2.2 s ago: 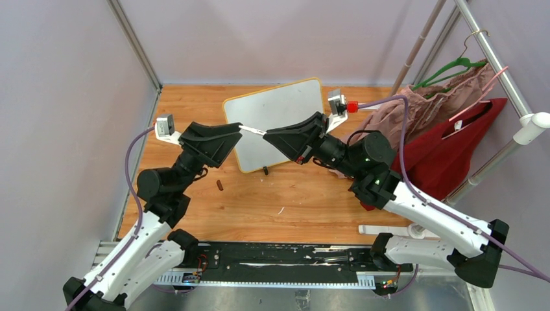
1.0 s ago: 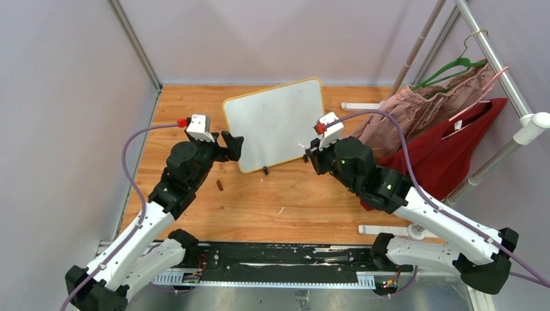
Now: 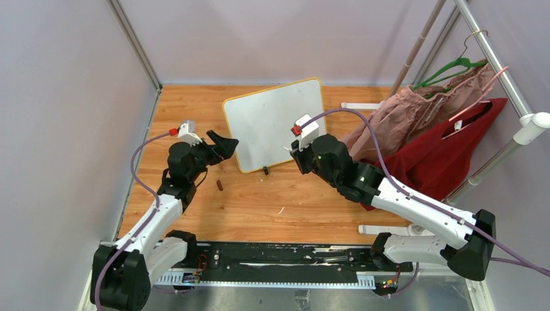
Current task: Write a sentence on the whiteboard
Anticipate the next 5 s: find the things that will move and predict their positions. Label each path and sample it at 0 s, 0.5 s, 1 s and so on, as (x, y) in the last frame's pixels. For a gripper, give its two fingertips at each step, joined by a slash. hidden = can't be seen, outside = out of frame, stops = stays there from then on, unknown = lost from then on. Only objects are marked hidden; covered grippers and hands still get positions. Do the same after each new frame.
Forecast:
white marker pen: (293, 152) (305, 149) (317, 146) (323, 147) (323, 147) (322, 147) (321, 148) (321, 148) (314, 148) (300, 145) (279, 139)
robot's left gripper: (221, 145)/(237, 140) (239, 152)/(253, 150) (258, 173)/(274, 172) (262, 173)/(274, 171) (261, 174)/(270, 173) (262, 171)/(268, 170) (262, 172)/(266, 171) (255, 172)/(265, 170) (222, 149)/(243, 145) (211, 135)/(227, 128) (223, 126)/(233, 121)
robot's right gripper: (292, 151)/(294, 150) (295, 151)/(297, 149) (317, 146)/(319, 145) (323, 147)/(325, 146) (323, 147)/(325, 146) (323, 147)/(325, 146) (322, 147)/(324, 146) (320, 148)/(323, 147) (317, 149)/(320, 148) (298, 145)/(301, 144) (280, 138)/(282, 136)

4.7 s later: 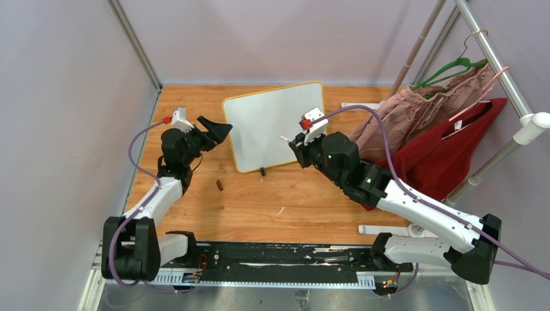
white marker pen: (291, 142) (269, 136) (260, 131) (256, 129) (252, 127) (249, 124) (248, 121) (245, 119) (247, 119) (247, 119) (250, 125)
robot's left gripper: (219, 132)/(231, 125) (219, 128)/(227, 123) (226, 131)/(230, 126) (230, 135)/(234, 131) (231, 138)/(234, 135) stops
robot's right gripper: (290, 142)/(293, 140) (269, 135)/(271, 134) (259, 131)/(261, 129) (252, 127)/(254, 126) (249, 127)/(251, 126) (248, 123)/(250, 122) (246, 121)/(248, 119) (244, 119)/(246, 118) (246, 119)/(249, 118) (248, 120)/(250, 119) (251, 125)/(254, 124)

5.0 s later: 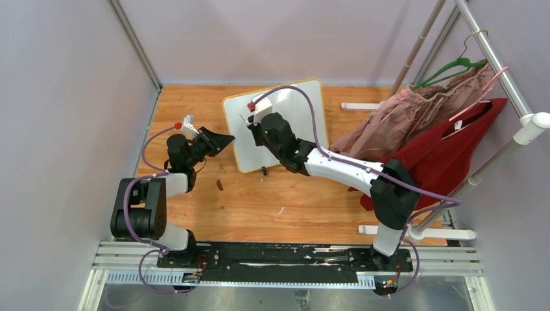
white marker pen: (250, 125) (252, 123) (255, 120) (256, 119) (255, 119) (254, 121) (254, 127) (258, 134) (261, 128) stops

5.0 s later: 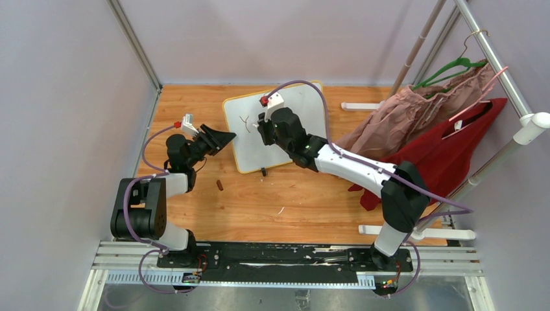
white marker pen: (260, 127) (260, 128) (261, 130) (262, 130) (263, 128) (264, 122) (262, 124) (261, 125) (268, 121) stops
robot's right gripper: (259, 127)/(262, 127) (260, 129)/(262, 128) (261, 131)/(263, 130) (262, 130)/(264, 129) (264, 128)/(266, 127) (264, 122)/(266, 122) (261, 125)/(263, 124) (261, 127)/(263, 126) (271, 119)/(273, 118) stops

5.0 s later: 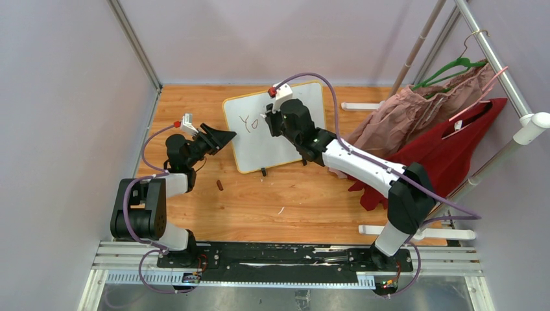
white marker pen: (268, 119) (268, 121) (270, 125) (274, 127) (276, 125) (277, 119) (285, 115) (293, 111) stops
robot's right gripper: (267, 118)/(269, 117) (268, 121)/(270, 120) (270, 126)/(272, 125) (274, 128)/(276, 127) (275, 126)/(277, 125) (276, 119)/(278, 118) (275, 116)/(277, 115) (291, 109)/(293, 108) stops

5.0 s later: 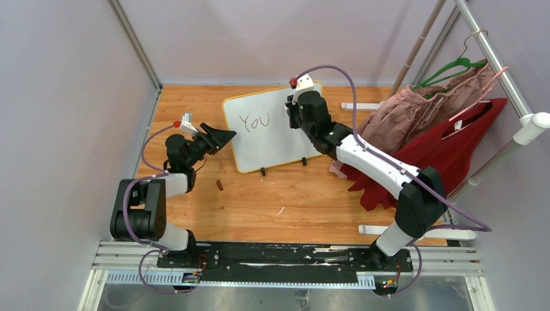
white marker pen: (291, 111) (288, 114) (285, 118) (286, 122) (289, 123) (294, 123) (292, 123) (288, 124) (287, 126) (288, 126) (293, 125)
robot's right gripper: (289, 111)/(291, 110) (285, 112)/(287, 111) (283, 119)/(286, 118) (285, 125)/(287, 124) (287, 125)/(289, 124) (295, 123)/(297, 122) (291, 123)/(293, 122) (286, 125)/(288, 124) (285, 125)/(288, 124) (286, 127)/(289, 126) (292, 125)/(294, 125)

